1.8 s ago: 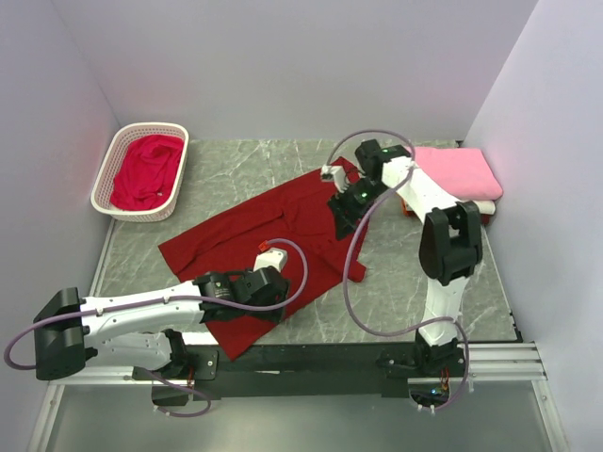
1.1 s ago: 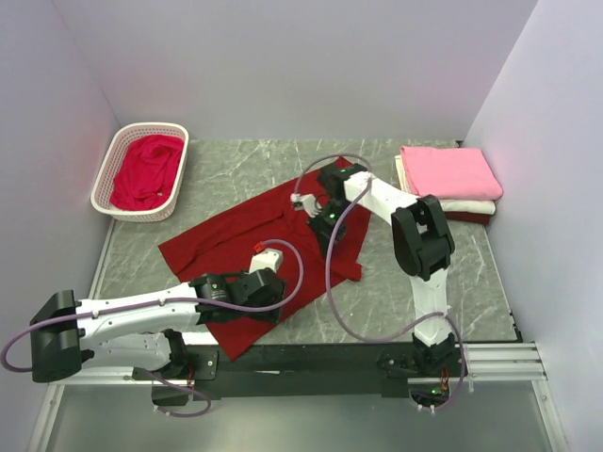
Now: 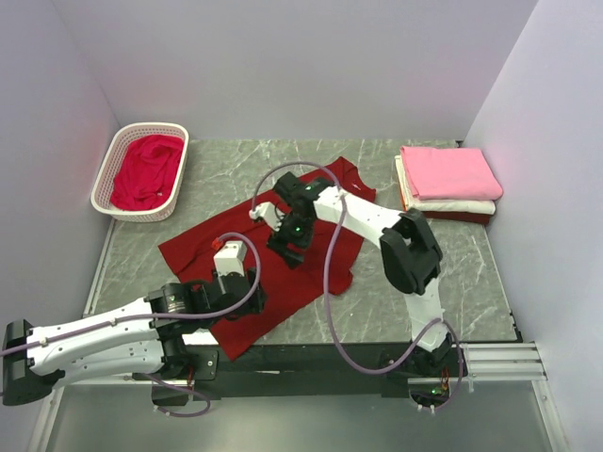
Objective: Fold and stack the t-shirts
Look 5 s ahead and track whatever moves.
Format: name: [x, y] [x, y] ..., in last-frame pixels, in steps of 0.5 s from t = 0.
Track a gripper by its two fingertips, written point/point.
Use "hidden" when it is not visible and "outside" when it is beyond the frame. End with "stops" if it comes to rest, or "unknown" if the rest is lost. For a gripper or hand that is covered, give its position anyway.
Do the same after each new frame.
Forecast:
robot's left gripper: [247, 294]/[266, 295] [243, 295]/[263, 295] [243, 296]/[263, 296] [243, 296]/[263, 297] [244, 297]/[263, 297] [244, 297]/[263, 297] [249, 300]/[269, 302] [253, 329]/[268, 333] [234, 354]/[243, 359] [233, 351]/[239, 354] [240, 349]/[240, 349]
robot's right gripper: [292, 267]/[298, 248] [306, 260]/[294, 235] [298, 253]/[293, 247] [301, 260]/[295, 254] [300, 261]/[292, 252] [295, 256]/[295, 256] [316, 250]/[316, 250] [370, 252]/[370, 252] [378, 248]/[378, 248] [380, 248]/[380, 248] [393, 241]/[393, 241]

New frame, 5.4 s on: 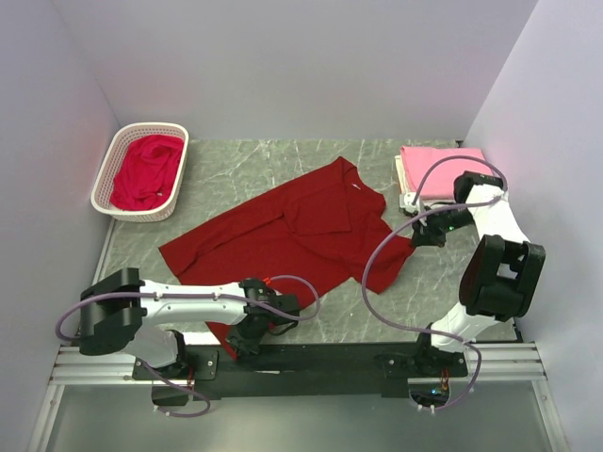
robot's left gripper: [238, 352]/[238, 352] [234, 356]/[234, 356] [230, 361]/[230, 361] [241, 334]/[241, 334] [230, 314]/[230, 314] [217, 314]/[217, 314] [206, 320]/[206, 320] [204, 313]/[204, 313] [202, 310]/[202, 310] [199, 310]/[199, 310] [189, 288]/[210, 284]
robot's right gripper: [410, 245]/[410, 245] [416, 254]/[416, 254] [420, 254]/[420, 254] [394, 225]/[394, 225] [374, 200]/[374, 200] [368, 184]/[368, 184] [360, 176]/[360, 176] [357, 165]/[357, 165] [350, 168]/[350, 168] [347, 166]/[347, 166] [341, 167]/[341, 167]

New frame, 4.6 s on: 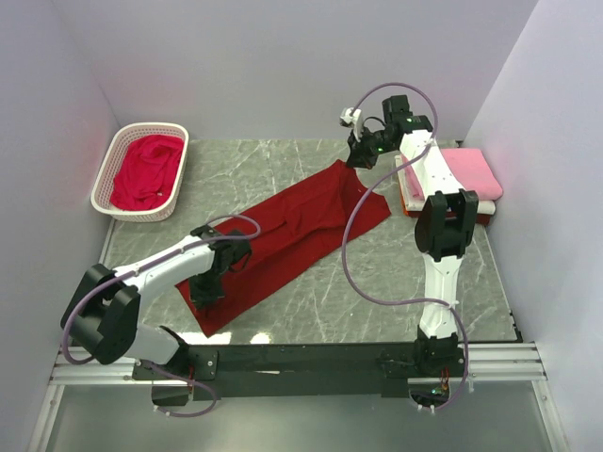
robot's left gripper: [196, 308]/[198, 308] [186, 284]/[212, 279] [193, 267]/[223, 257] [199, 269]/[229, 261] [204, 273]/[233, 265] [206, 273]/[235, 266] [209, 265]/[237, 258] [219, 261]/[246, 257] stops
robot's right gripper: [345, 166]/[345, 166] [341, 167]/[341, 167] [327, 170]/[327, 170] [316, 171]/[316, 171] [311, 173]/[311, 173] [307, 173]/[307, 172] [316, 180]/[323, 172] [335, 204]/[342, 201] [331, 215]/[337, 214] [326, 213]/[326, 213] [280, 213]/[284, 210]

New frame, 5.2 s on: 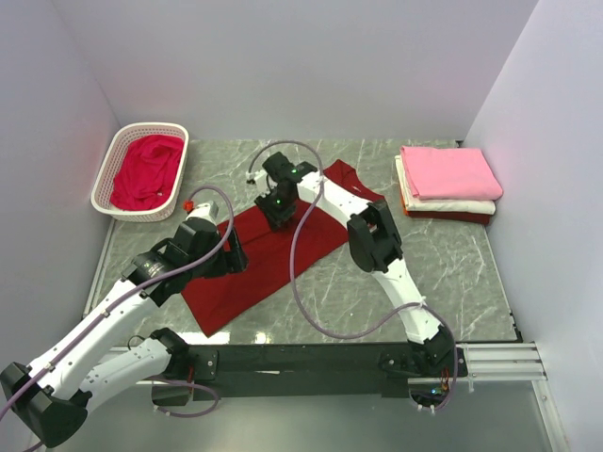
dark red t-shirt: [276, 245] [276, 245] [276, 245] [276, 245] [273, 243] [256, 240] [249, 239] [249, 239] [254, 242] [294, 254] [313, 258]
robot's left gripper: [220, 264]/[247, 260] [222, 260]/[249, 257] [275, 198]/[299, 206] [290, 183]/[303, 189] [297, 190]/[297, 190] [263, 178]/[264, 178] [207, 144]/[235, 144] [156, 219]/[191, 214] [153, 216]/[188, 211] [205, 213]/[232, 212] [249, 192]/[262, 186]
robot's right gripper: [274, 229]/[279, 224] [307, 201]/[312, 195] [364, 202]/[370, 197] [374, 201]/[380, 195] [373, 203]/[378, 197] [370, 208]/[376, 203] [314, 271]/[309, 251] [269, 293]/[258, 279] [265, 283]/[265, 283] [375, 291]/[364, 274] [367, 249]/[371, 228]

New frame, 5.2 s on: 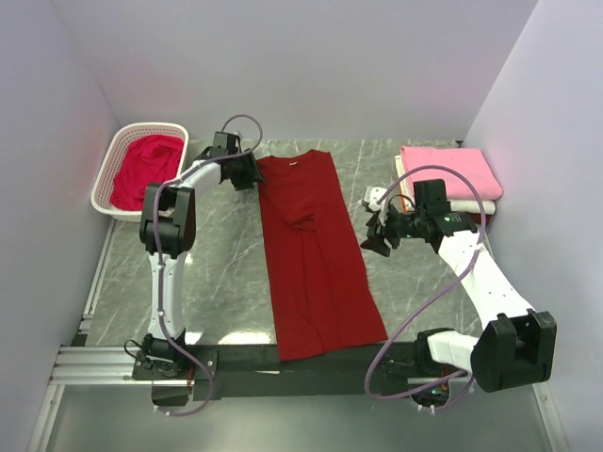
dark red t-shirt: [313, 258] [308, 252] [301, 241] stops
robot's left gripper: [255, 187]/[266, 182] [263, 178]/[263, 178] [239, 167]/[249, 161] [221, 149]/[247, 160] [288, 297]/[297, 316] [275, 320]/[288, 336] [271, 325]/[281, 337] [274, 329]/[275, 331] [269, 330]/[269, 330] [280, 333]/[280, 334] [282, 335]/[283, 335]
robot's right gripper: [361, 245]/[366, 226] [361, 247]/[367, 229] [363, 251]/[369, 233] [356, 314]/[348, 286] [365, 304]/[360, 275] [367, 306]/[362, 279] [366, 308]/[359, 282] [365, 321]/[355, 296] [356, 319]/[348, 301] [356, 320]/[347, 301] [353, 316]/[344, 297]

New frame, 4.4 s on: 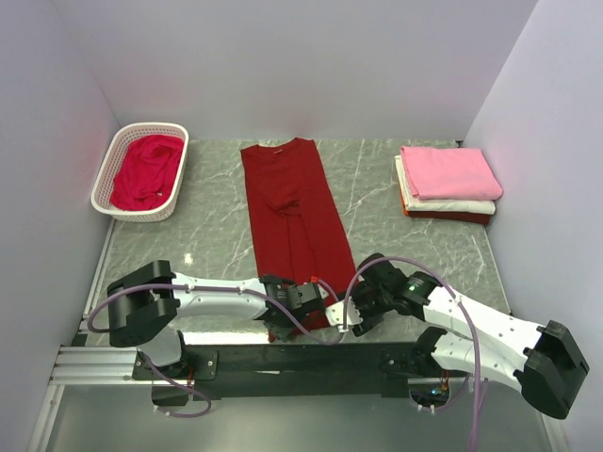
dark red t-shirt: [299, 240] [300, 240] [301, 240] [300, 240] [299, 240] [298, 239] [296, 229] [295, 212] [294, 203] stops
robot's left gripper: [279, 333]/[279, 333] [282, 335]/[282, 335] [283, 332]/[283, 332] [285, 332]/[285, 333] [285, 332]/[285, 332] [286, 330]/[286, 330] [285, 305]/[285, 306] [272, 239]/[272, 239] [258, 211]/[258, 211] [256, 205]/[256, 205] [237, 186]/[258, 189]
robot's right gripper: [356, 320]/[347, 301] [354, 317]/[345, 298] [357, 309]/[349, 288] [368, 325]/[356, 307] [358, 326]/[346, 309] [352, 315]/[350, 313] [350, 296]/[350, 296] [333, 227]/[333, 227] [316, 192]/[316, 192] [312, 183]/[312, 183] [313, 186]/[318, 168]

